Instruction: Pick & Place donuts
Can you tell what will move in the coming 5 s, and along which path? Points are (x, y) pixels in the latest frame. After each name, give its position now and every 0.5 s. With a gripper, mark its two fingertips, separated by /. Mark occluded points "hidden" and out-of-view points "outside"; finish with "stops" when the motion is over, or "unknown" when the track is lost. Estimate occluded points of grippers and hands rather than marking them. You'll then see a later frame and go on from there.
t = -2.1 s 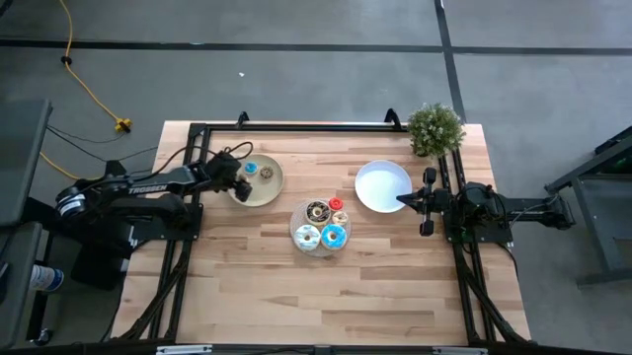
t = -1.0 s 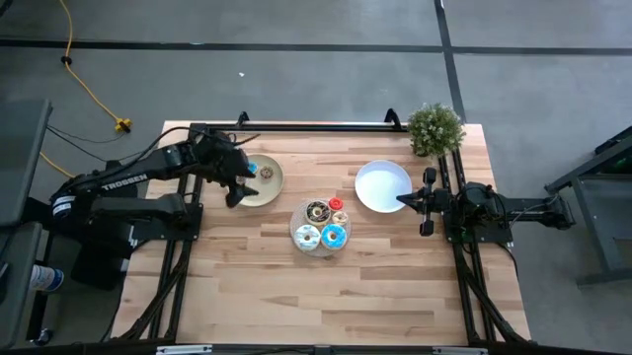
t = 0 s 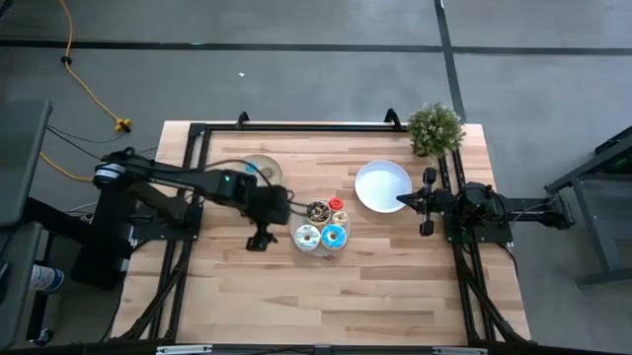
robot's left gripper: (282, 222)/(277, 241) (296, 240)/(289, 259) (305, 241)/(299, 259) (307, 237)/(301, 255) (308, 239)/(302, 256) (308, 235)/(303, 253) (308, 234)/(303, 251) (306, 238)/(304, 249) (306, 235)/(304, 247) (313, 225)/(310, 237) (332, 208)/(326, 219)

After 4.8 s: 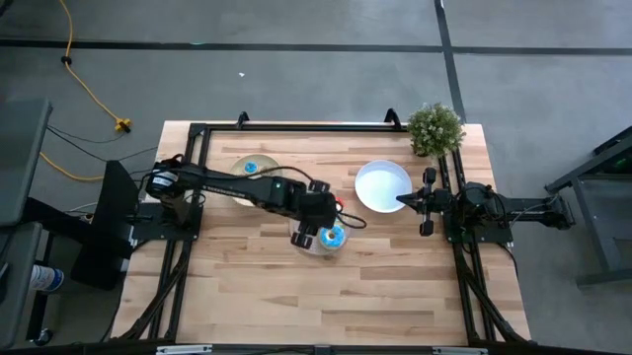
white frosted donut: hidden (347, 201) (363, 191) (373, 185) stops
robot's left gripper: (326, 211)/(322, 223) (347, 204)/(340, 214) (368, 188)/(362, 198) (376, 185)/(372, 195) (372, 178)/(370, 192) (369, 170)/(367, 194) (366, 164)/(364, 188) (353, 168)/(351, 193) (337, 184)/(332, 208) (313, 197)/(302, 220) (303, 216)/(285, 235)

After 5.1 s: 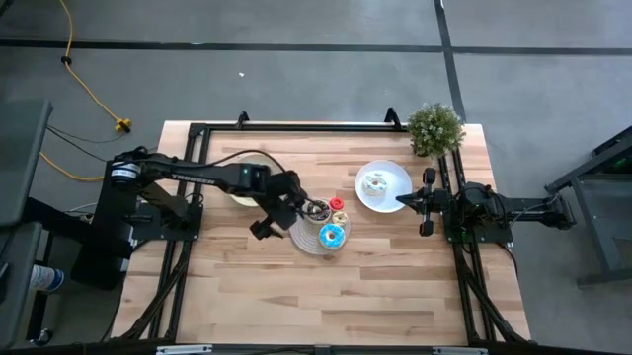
robot's left gripper: (303, 218)/(284, 236) (314, 217)/(295, 234) (321, 210)/(303, 228) (318, 211)/(302, 228) (319, 211)/(303, 228) (318, 212)/(308, 226) (316, 211)/(309, 222) stops

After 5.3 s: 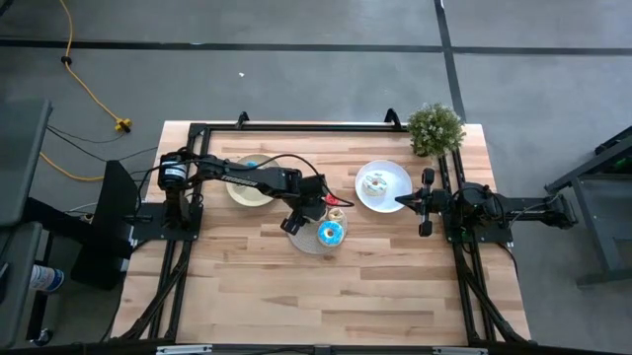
large chocolate donut: (315, 209) (315, 209) (315, 209) (315, 208) (317, 204) (325, 197) (343, 191) (363, 180) (375, 170) (381, 172) (385, 179)
robot's left gripper: (316, 210)/(309, 221) (316, 210)/(310, 220) (314, 211)/(310, 218) (314, 212)/(310, 218) (314, 209)/(310, 215) (319, 201)/(315, 207) (340, 198)/(336, 204) (363, 182)/(360, 189) (375, 167)/(374, 174) (383, 167)/(382, 174) (390, 178)/(389, 185)

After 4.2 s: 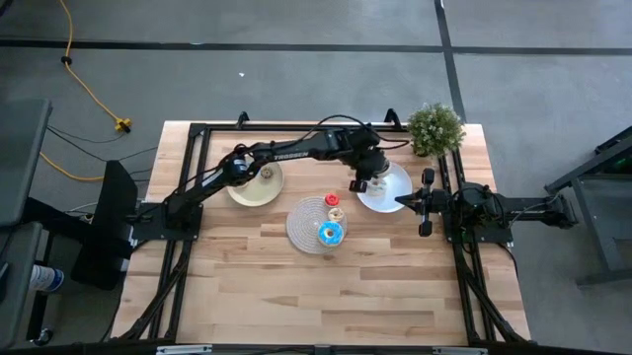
large chocolate donut: (379, 169) (383, 175) (386, 181) (389, 186) stops
robot's left gripper: (379, 168)/(378, 175) (386, 169)/(386, 176) (390, 181)/(389, 188) (389, 185)/(387, 197) (386, 181)/(385, 193) (387, 176)/(385, 188) (386, 174)/(384, 187) (378, 169)/(375, 182) (357, 181)/(352, 193) (337, 202)/(327, 213) (340, 195)/(332, 205)

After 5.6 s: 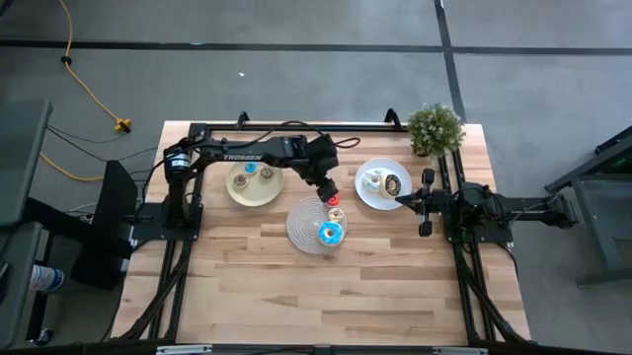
robot's left gripper: (328, 183)/(333, 192) (329, 183)/(340, 188) (325, 187)/(338, 194) (324, 190)/(340, 201) (327, 191)/(343, 203) (324, 193)/(340, 205) (324, 193)/(340, 205) (324, 196)/(339, 208) stops

